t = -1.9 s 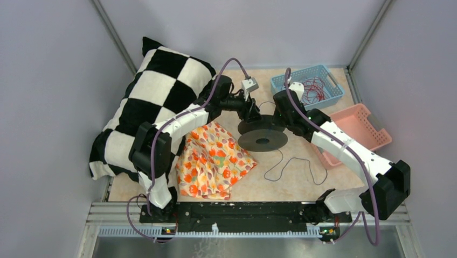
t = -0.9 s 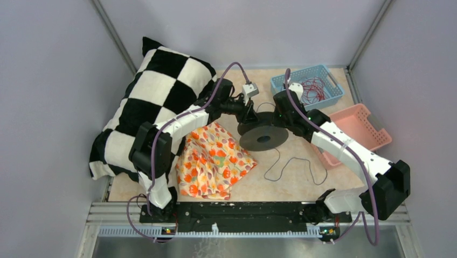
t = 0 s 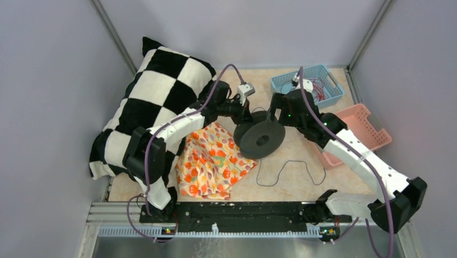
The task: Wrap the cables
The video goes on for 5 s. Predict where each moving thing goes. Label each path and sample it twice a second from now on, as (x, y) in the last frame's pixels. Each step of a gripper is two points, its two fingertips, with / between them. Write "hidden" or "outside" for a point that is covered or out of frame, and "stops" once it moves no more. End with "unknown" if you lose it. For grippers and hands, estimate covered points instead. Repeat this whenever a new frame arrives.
dark grey spool: (259, 135) (250, 118) (239, 100) (231, 93) (228, 90) (220, 88) (218, 93) (224, 105) (225, 106) (218, 92) (212, 79)
thin blue cable: (281, 163) (275, 161) (268, 157) (258, 145) (255, 142) (251, 139) (251, 129) (254, 109) (252, 98) (243, 100) (234, 101)
robot's left gripper: (255, 121)/(255, 121) (245, 104)/(245, 104) (228, 88)/(228, 88) (220, 83)/(220, 83) (216, 81)/(216, 81) (206, 78)/(206, 78) (204, 82)/(204, 82) (213, 98)/(213, 98) (215, 88)/(215, 88) (209, 80)/(209, 80) (194, 69)/(194, 69)
robot's right gripper: (269, 112)/(290, 115) (283, 115)/(304, 114) (261, 142)/(277, 135) (243, 149)/(256, 139) (235, 133)/(236, 133) (247, 129)/(247, 129) (247, 122)/(247, 121) (268, 71)/(268, 71) (272, 97)/(272, 96) (285, 102)/(286, 102) (262, 126)/(262, 126)

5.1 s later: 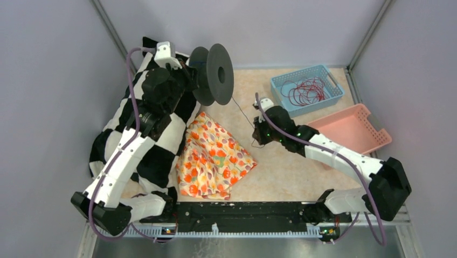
dark grey spool: (211, 75) (213, 83) (220, 102) (223, 123) (226, 132) (228, 121) (226, 98) (224, 82) (221, 74) (218, 69) (216, 69)
thin blue cable: (232, 102) (226, 109) (236, 123) (243, 132) (245, 134) (246, 131) (243, 118) (236, 107) (232, 99) (230, 94) (225, 94)
robot's left gripper: (195, 68)/(195, 68) (198, 69)/(198, 69) (215, 84)/(215, 84) (221, 108)/(221, 108) (225, 115)/(225, 115) (226, 103)/(226, 103) (216, 78)/(216, 78) (209, 63)/(209, 63) (203, 54)/(203, 54) (198, 51)/(198, 51) (195, 50)/(195, 50)
robot's right gripper: (253, 135)/(254, 135) (230, 142)/(230, 142) (227, 107)/(228, 107) (236, 99)/(236, 99) (253, 112)/(255, 110) (263, 120)/(279, 112) (266, 128)/(280, 121) (244, 145)/(260, 137) (239, 136)/(255, 132) (230, 123)/(240, 121) (231, 125)/(236, 125)

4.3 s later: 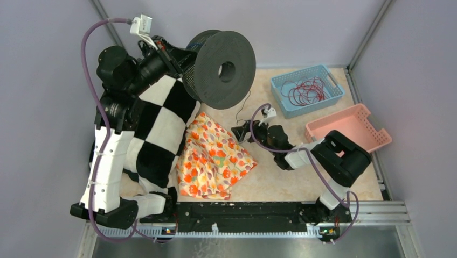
dark grey spool: (218, 69) (216, 69) (215, 68) (208, 67) (202, 75) (207, 91) (228, 112) (241, 140) (247, 152) (253, 143) (258, 126)
thin blue cable: (231, 94) (226, 94) (225, 95) (221, 103) (221, 112) (230, 115) (244, 120) (252, 124) (259, 132) (263, 133) (265, 125)
robot's left gripper: (199, 51)/(199, 51) (195, 50)/(195, 50) (195, 50)/(195, 50) (188, 49)/(188, 49) (185, 62)/(185, 62) (191, 77)/(191, 77) (225, 96)/(225, 96) (242, 125)/(242, 125) (249, 135)/(249, 135) (254, 138)/(254, 138) (251, 107)/(251, 107)
robot's right gripper: (232, 127)/(247, 124) (229, 122)/(235, 121) (235, 127)/(235, 127) (234, 150)/(234, 150) (248, 159)/(248, 159) (254, 131)/(254, 131) (250, 101)/(250, 100) (260, 80)/(261, 80) (267, 82)/(267, 82) (281, 117)/(282, 117) (288, 129)/(288, 129)

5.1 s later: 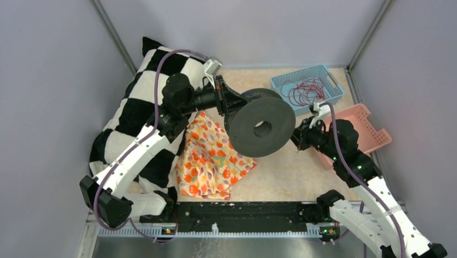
dark grey spool: (259, 123) (257, 110) (250, 106) (240, 106) (240, 113) (245, 122) (251, 131) (254, 134) (255, 129) (255, 96) (251, 82)
thin blue cable: (266, 124) (263, 116) (254, 114) (244, 113) (242, 116) (245, 121) (249, 127) (252, 130) (254, 127) (253, 96) (249, 84)
robot's left gripper: (251, 101)/(251, 101) (243, 94)/(243, 94) (233, 96)/(233, 96) (222, 98)/(222, 98) (226, 102)/(226, 102) (237, 107)/(237, 107) (243, 112)/(243, 112) (247, 116)/(247, 116) (248, 114)/(248, 114) (243, 71)/(243, 71) (238, 62)/(238, 62)
robot's right gripper: (287, 131)/(287, 131) (281, 131)/(281, 131) (262, 134)/(262, 134) (242, 133)/(242, 133) (230, 117)/(231, 117) (232, 107)/(232, 107) (238, 100)/(242, 99) (248, 100)/(253, 99) (255, 101)/(265, 98) (282, 116)/(300, 109) (255, 135)/(267, 124)

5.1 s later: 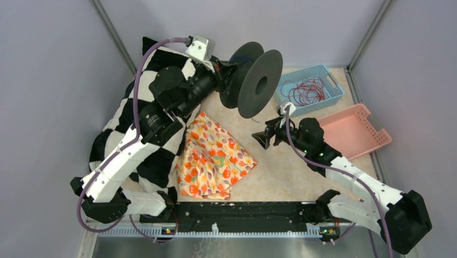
dark grey spool: (251, 80) (250, 81) (250, 82) (246, 88) (247, 102) (248, 115) (246, 123) (245, 125) (250, 122) (255, 120) (260, 108)
thin blue cable: (248, 82) (248, 82) (248, 84) (244, 90) (246, 102) (247, 112) (247, 118) (247, 121) (251, 119) (255, 119) (260, 108)
robot's left gripper: (238, 63)/(238, 63) (237, 64)/(237, 64) (238, 66)/(238, 66) (235, 73)/(235, 73) (240, 83)/(240, 83) (245, 100)/(245, 100) (244, 109)/(244, 109) (240, 105)/(240, 105) (247, 98)/(247, 98) (249, 96)/(249, 96) (249, 90)/(249, 90)
robot's right gripper: (253, 133)/(265, 122) (248, 129)/(259, 119) (252, 120)/(253, 119) (251, 132)/(251, 131) (253, 128)/(253, 128) (260, 101)/(260, 101) (269, 100)/(269, 100) (277, 114)/(277, 114) (274, 124)/(274, 124) (275, 121)/(275, 121) (276, 112)/(276, 112)

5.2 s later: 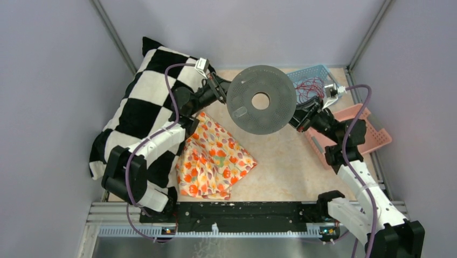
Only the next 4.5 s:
dark grey spool: (261, 100) (261, 97) (262, 95) (264, 96) (265, 100) (264, 103) (264, 102) (262, 103) (260, 106) (255, 122)
thin blue cable: (261, 100) (261, 98) (262, 97) (264, 97) (265, 100) (261, 103) (260, 102) (259, 103) (258, 106) (254, 121)
robot's left gripper: (248, 84)/(248, 84) (246, 86)/(246, 86) (247, 85)/(247, 85) (251, 82)/(251, 82) (254, 80)/(254, 80) (256, 81)/(256, 81) (255, 81)/(255, 81) (251, 77)/(251, 77) (247, 85)/(247, 85) (247, 111)/(247, 111)
robot's right gripper: (276, 109)/(276, 109) (277, 103)/(277, 103) (275, 104)/(275, 104) (276, 107)/(276, 106) (278, 111)/(278, 111) (279, 113)/(280, 111) (280, 116)/(281, 113) (285, 127)/(296, 115) (292, 131)/(310, 111) (255, 123)/(265, 106)

